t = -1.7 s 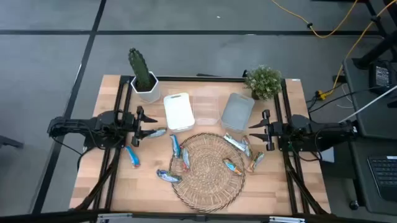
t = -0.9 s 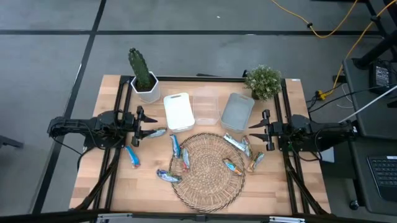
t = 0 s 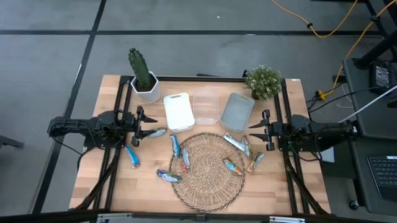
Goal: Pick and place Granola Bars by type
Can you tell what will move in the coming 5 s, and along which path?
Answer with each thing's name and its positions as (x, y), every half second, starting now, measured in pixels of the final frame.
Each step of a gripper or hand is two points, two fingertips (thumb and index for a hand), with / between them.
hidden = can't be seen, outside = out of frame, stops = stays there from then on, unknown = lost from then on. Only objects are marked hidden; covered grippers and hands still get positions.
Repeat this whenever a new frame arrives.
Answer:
robot's left gripper: (158, 122)/(157, 131) (158, 122)/(157, 131) (158, 121)/(157, 130) (156, 111)/(158, 119) (151, 103)/(154, 111) (140, 89)/(142, 97) (147, 88)/(150, 96) (143, 81)/(146, 89) (139, 108)/(144, 115) (146, 129)/(152, 137) (147, 130)/(153, 136)
robot's right gripper: (249, 134)/(249, 129) (249, 134)/(249, 129) (249, 134)/(249, 129) (249, 134)/(249, 129) (249, 134)/(249, 129) (249, 128)/(249, 123) (274, 101)/(273, 97) (263, 107)/(263, 102) (241, 114)/(242, 108) (235, 118)/(237, 111) (235, 118)/(236, 111)

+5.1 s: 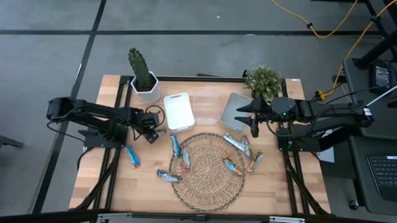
blue and silver granola bar: (156, 133) (151, 125) (139, 87) (174, 69) (176, 85) (178, 101) (180, 115) (182, 122) (182, 122) (182, 122) hidden
robot's left gripper: (147, 131)/(152, 136) (150, 129)/(150, 130) (139, 91)/(139, 91) (172, 72)/(172, 72) (176, 89)/(176, 89) (176, 108)/(176, 108) (176, 108)/(178, 113) (152, 96)/(151, 102) (173, 132)/(170, 139) (181, 134)/(177, 140) (181, 144)/(176, 151)

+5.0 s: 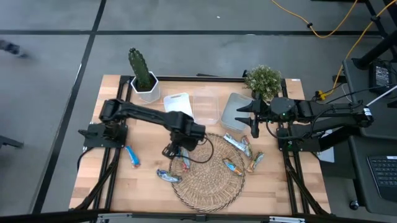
blue and silver granola bar: (185, 159) hidden hidden hidden hidden hidden hidden (173, 67) (175, 87) (178, 107) (179, 120)
human hand: outside outside (74, 13)/(71, 17) (160, 20)/(157, 25) (243, 28)/(238, 33) outside outside outside outside outside outside
robot's left gripper: (181, 144)/(176, 151) (188, 155)/(184, 160) (181, 158)/(176, 164) (189, 155)/(186, 159) (182, 150)/(182, 150) (189, 115)/(189, 115) (169, 81)/(169, 81) (177, 76)/(177, 76) (178, 111)/(178, 111) (176, 112)/(176, 116) (170, 122)/(169, 125)

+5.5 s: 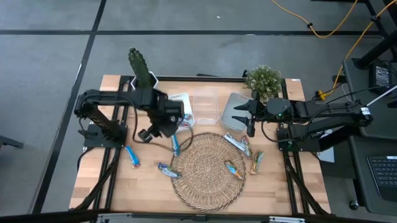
blue granola bar: (175, 145) (175, 145) (175, 145) (177, 126) (180, 103) (183, 77) (200, 75) (217, 84) (211, 97) (206, 107) (206, 107)
robot's left gripper: (166, 133)/(162, 137) (179, 138)/(170, 145) (178, 140)/(170, 146) (176, 141)/(174, 143) (193, 125)/(193, 125) (180, 77)/(180, 77) (210, 50)/(210, 50) (215, 89)/(215, 89) (210, 94)/(210, 96) (205, 88)/(207, 94) (164, 100)/(163, 108)

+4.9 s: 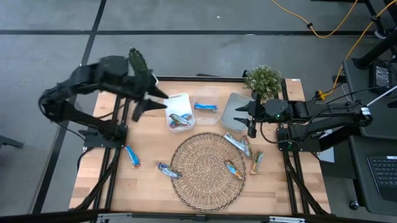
dark blue and silver granola bar: (169, 171) (169, 171) (169, 171) (169, 171) hidden hidden hidden (174, 89) (200, 71) (209, 88) (210, 104)
robot's left gripper: (169, 98)/(167, 106) (159, 135)/(157, 142) (162, 153)/(161, 160) (166, 159)/(166, 171) (165, 162)/(164, 173) (159, 166)/(159, 167) (160, 127)/(160, 128) (166, 91)/(167, 91) (200, 64)/(200, 64) (207, 99)/(207, 99) (207, 103)/(207, 105)

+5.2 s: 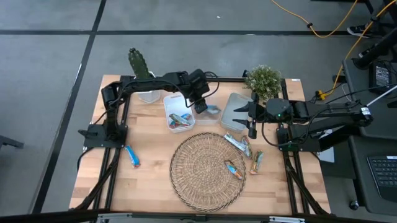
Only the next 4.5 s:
blue granola bar with red end: (132, 156) (132, 156) (132, 156) (132, 156) (132, 156) (132, 156) (133, 156) hidden (160, 147) (171, 116)
robot's left gripper: (205, 103)/(206, 106) (192, 101)/(193, 107) (153, 106)/(152, 113) (138, 130)/(138, 136) (131, 152)/(130, 158) (131, 152)/(129, 161) (132, 148)/(132, 157) (139, 152)/(140, 157) (151, 158)/(151, 158) (173, 121)/(173, 121)

